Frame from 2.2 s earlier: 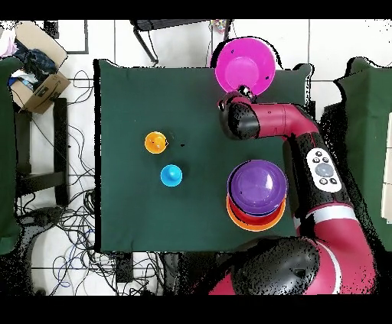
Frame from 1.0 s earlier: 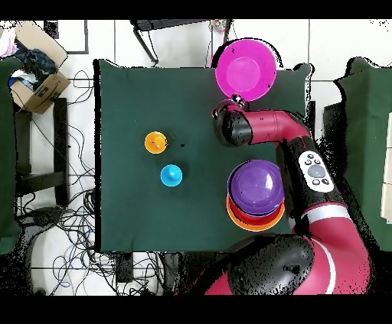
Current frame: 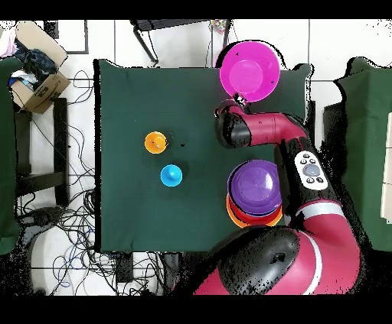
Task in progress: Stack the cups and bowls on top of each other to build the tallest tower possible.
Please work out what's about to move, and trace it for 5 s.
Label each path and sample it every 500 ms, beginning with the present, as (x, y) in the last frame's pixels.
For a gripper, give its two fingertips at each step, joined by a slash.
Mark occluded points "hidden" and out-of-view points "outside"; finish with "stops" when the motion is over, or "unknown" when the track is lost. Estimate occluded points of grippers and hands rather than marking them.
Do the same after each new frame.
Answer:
pink bowl: (250, 72) (247, 72) (250, 71) (258, 76) (264, 88) (264, 93) (297, 90) (329, 102) (328, 109) (307, 117) (290, 117)
gripper: (225, 101)/(235, 94) (228, 103)/(237, 96) (230, 100)/(239, 94) (243, 86)/(243, 86) (239, 96)/(239, 96) (237, 101)/(237, 101) (265, 92)/(265, 92) (299, 104)/(299, 104) (292, 111)/(292, 111) (271, 121)/(271, 121) (255, 121)/(255, 121)

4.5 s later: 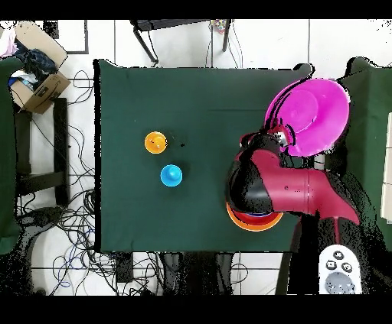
pink bowl: (307, 117) (290, 117) (281, 123) (277, 132) (266, 144) (261, 163) (266, 175) (266, 182) (262, 182) (277, 188) (274, 190)
gripper: (275, 120)/(275, 120) (258, 121)/(258, 121) (251, 125)/(251, 125) (248, 133)/(248, 133) (238, 146)/(238, 146) (231, 163)/(231, 163) (236, 177)/(236, 177) (238, 183)/(238, 183) (232, 183)/(232, 183) (245, 184)/(245, 184) (246, 186)/(246, 186)

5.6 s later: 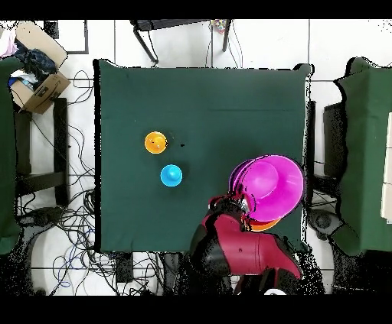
pink bowl: (269, 188) (269, 189) (266, 191) (258, 189) (256, 188) (268, 182) stops
gripper: (239, 186)/(239, 186) (238, 186)/(238, 186) (238, 191)/(238, 191) (233, 197)/(233, 197) (230, 199)/(241, 196) (242, 194)/(254, 192) (244, 191)/(257, 189) (237, 189)/(250, 187) (235, 189)/(247, 187) (231, 188)/(243, 186) (239, 188)/(251, 186)

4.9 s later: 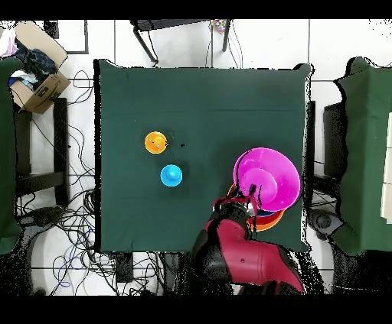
gripper: (239, 188)/(251, 186) (252, 182)/(267, 182) (236, 178)/(251, 178) (230, 174)/(245, 173) (244, 166)/(260, 166) (263, 155)/(268, 155) (257, 146)/(257, 146) (255, 143)/(255, 143) (253, 141)/(253, 141) (237, 151)/(237, 151) (238, 158)/(238, 158)

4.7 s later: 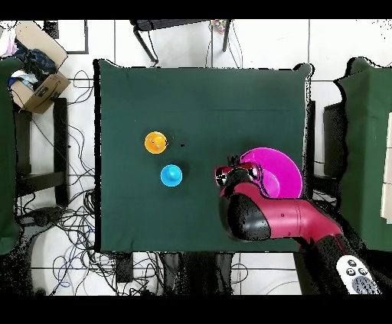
gripper: (234, 156)/(234, 156) (244, 158)/(244, 158) (261, 156)/(261, 156) (259, 157)/(259, 157) (262, 165)/(262, 165) (270, 170)/(270, 170) (266, 172)/(266, 172) (262, 174)/(262, 174) (257, 179)/(257, 179) (252, 185)/(252, 185) (246, 190)/(246, 190)

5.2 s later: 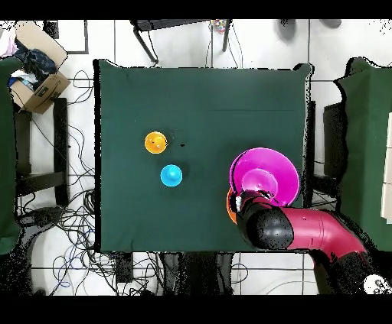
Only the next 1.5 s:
gripper: (246, 190)/(246, 190) (244, 193)/(244, 193) (245, 199)/(245, 199) (248, 201)/(248, 201)

